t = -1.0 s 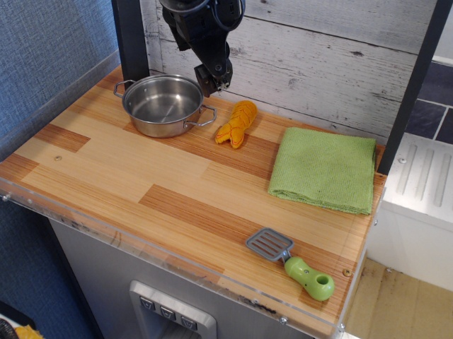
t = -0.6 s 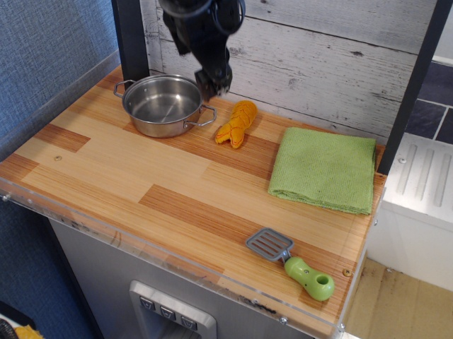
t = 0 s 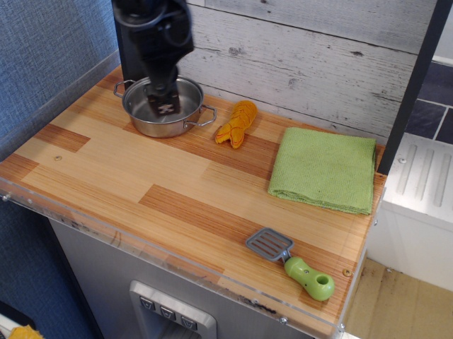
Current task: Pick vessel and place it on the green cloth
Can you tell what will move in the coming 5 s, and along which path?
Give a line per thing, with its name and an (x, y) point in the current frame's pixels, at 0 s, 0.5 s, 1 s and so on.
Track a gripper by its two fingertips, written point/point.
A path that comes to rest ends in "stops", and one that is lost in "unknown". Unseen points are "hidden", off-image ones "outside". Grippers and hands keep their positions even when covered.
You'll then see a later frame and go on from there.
silver metal pot: (163, 106) (163, 106) (163, 106) (162, 105) (156, 102) (154, 100) (151, 100) (136, 70) (143, 73) (204, 100) (251, 120)
black robot gripper: (156, 115)/(151, 66) (141, 120)/(146, 75) (136, 139)/(146, 95) (139, 141)/(149, 100) (141, 134)/(149, 104) (147, 128)/(150, 119) (144, 127)/(147, 120) (131, 101)/(132, 94) (132, 111)/(134, 103) (185, 141)/(187, 133) (227, 158)/(229, 150)

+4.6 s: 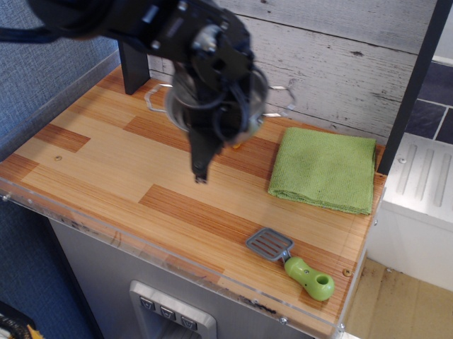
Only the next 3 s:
silver metal pot: (217, 106) (259, 124) (302, 141) (324, 149) stops
black robot gripper: (196, 147)/(198, 138) (234, 161)/(237, 153) (273, 175)/(276, 167) (293, 182)/(297, 172) (294, 185)/(300, 168) (287, 188)/(303, 138) (277, 145)/(294, 96)

